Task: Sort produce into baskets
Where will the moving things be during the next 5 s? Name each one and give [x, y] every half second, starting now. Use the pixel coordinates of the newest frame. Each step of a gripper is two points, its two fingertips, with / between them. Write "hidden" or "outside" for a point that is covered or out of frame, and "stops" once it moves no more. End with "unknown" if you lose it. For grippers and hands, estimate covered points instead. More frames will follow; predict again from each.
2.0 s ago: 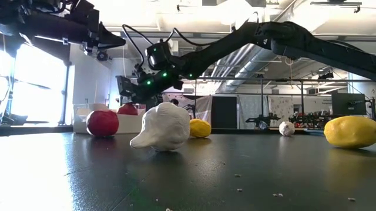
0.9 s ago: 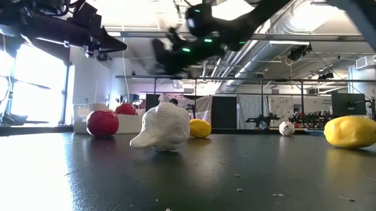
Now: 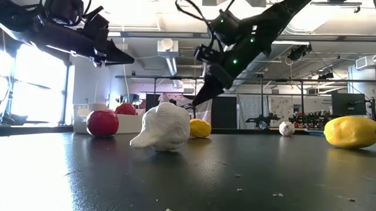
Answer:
yellow lemon: [199, 128] [199, 127] [204, 112] [246, 72] hidden hidden hidden hidden hidden hidden hidden
left gripper: [135, 59]/[133, 62] [136, 57]/[134, 60] [136, 57]/[134, 60] [136, 56]/[134, 59] [136, 56]/[135, 58] [137, 58]/[135, 60] [138, 61]/[136, 63] [138, 64]/[137, 66] stops
right gripper: [193, 105]/[192, 103] [198, 131]/[199, 117] [203, 114]/[205, 106] [245, 68]/[249, 62] outside outside outside outside outside outside [281, 106]/[273, 106]

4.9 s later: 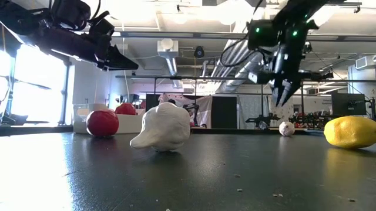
white garlic bulb: [287, 128] [287, 128] [287, 128] [287, 128] [286, 129] [286, 129] [265, 126] [216, 98] [198, 81] [196, 76] [195, 72]
left gripper: [139, 66]/[137, 68] [139, 66]/[137, 68] [139, 66]/[137, 68] [139, 66]/[137, 68] [139, 66]/[137, 68] [139, 66]/[137, 68] [139, 66]/[137, 68] [141, 55]/[139, 58] [158, 53]/[156, 55] [176, 64]/[176, 73] [180, 64]/[181, 73]
right gripper: [281, 106]/[276, 107] [278, 106]/[263, 105] [276, 106]/[257, 105] [284, 113]/[266, 113] [291, 120]/[274, 121] [292, 126]/[278, 128] [272, 125]/[261, 124] [214, 94]/[217, 99] [194, 75]/[202, 83] [192, 70]/[201, 79] [192, 65]/[200, 76]

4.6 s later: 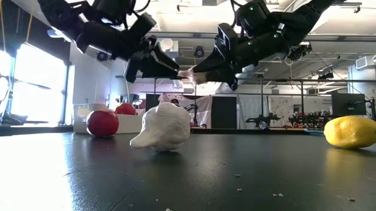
white garlic bulb: [196, 76] [195, 71] [194, 66] [191, 63] [160, 46] [57, 22] hidden hidden hidden hidden hidden
left gripper: [179, 67]/[180, 78] [181, 63]/[181, 72] [182, 59]/[182, 65] [181, 58]/[180, 62] [150, 40]/[149, 44] [57, 15]/[55, 20] outside outside outside [71, 58]/[65, 63] [122, 58]/[118, 61]
right gripper: [192, 70]/[201, 79] [192, 64]/[200, 75] [192, 58]/[199, 71] [190, 51]/[197, 68] [188, 48]/[192, 65] [188, 53]/[189, 67] [188, 56]/[190, 69] [188, 58]/[190, 70] [193, 59]/[196, 68] [209, 63]/[214, 68] [257, 88]/[262, 90]

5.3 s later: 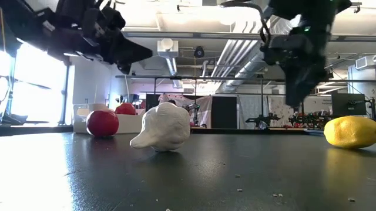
red apple: [102, 123] [102, 123] [102, 123] [103, 123] [104, 124] [114, 124] [133, 123] [136, 123] [138, 124] [143, 125] [151, 125]
left gripper: [152, 52]/[150, 56] [135, 67]/[135, 69] [118, 82]/[119, 82] [104, 97]/[107, 95] [100, 114]/[106, 111] [110, 117]/[114, 113] [112, 109]/[116, 107] [121, 110]/[126, 108] [130, 111]/[137, 110] [138, 115]/[146, 113] [145, 119]/[153, 116]
right gripper: [289, 105]/[295, 106] [270, 100]/[277, 101] [252, 95]/[259, 97] [237, 91]/[245, 93] stops

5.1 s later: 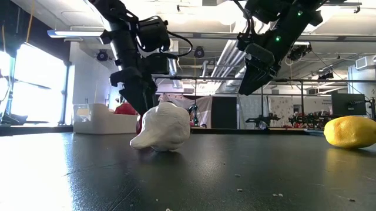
red apple: [153, 125] [152, 125] [146, 116] [126, 98] [102, 95] [94, 107] [90, 112] stops
left gripper: [147, 120]/[154, 117] [146, 120]/[153, 117] [141, 111]/[147, 108] [123, 91]/[128, 88] [103, 89]/[103, 87] [98, 100]/[93, 97] [102, 98]/[96, 96] [120, 100]/[116, 99] [114, 98]/[111, 97] [102, 94]/[99, 92] [89, 91]/[86, 89]
right gripper: [239, 93]/[247, 96] [239, 93]/[247, 96] [239, 93]/[247, 96] [238, 92]/[246, 95] [236, 90]/[244, 93] [236, 90]/[244, 93] [236, 90]/[244, 93] [237, 90]/[243, 93] [236, 90]/[242, 93] stops

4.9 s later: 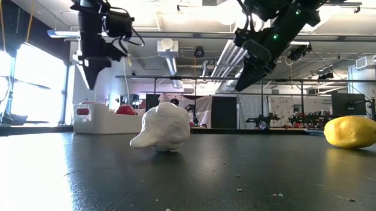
yellow lemon: [351, 132] [351, 132] [351, 132] [351, 132] [351, 132] [351, 132] [353, 132] [358, 111] [364, 60] hidden hidden
left gripper: [92, 90]/[89, 88] [81, 96]/[78, 94] [88, 104]/[85, 102] [103, 91]/[100, 90] [117, 80]/[115, 81] [130, 73]/[127, 76] [135, 73]/[132, 75] [134, 71]/[131, 74] [131, 63]/[129, 67] [133, 62]/[131, 66] [135, 61]/[133, 64]
right gripper: [235, 88]/[239, 91] [233, 87]/[237, 90] [227, 81]/[231, 85] [227, 77]/[231, 81] [258, 82]/[263, 87] [299, 94]/[308, 97] [333, 115]/[351, 113] [343, 105]/[362, 99] [364, 47]/[375, 46] outside outside

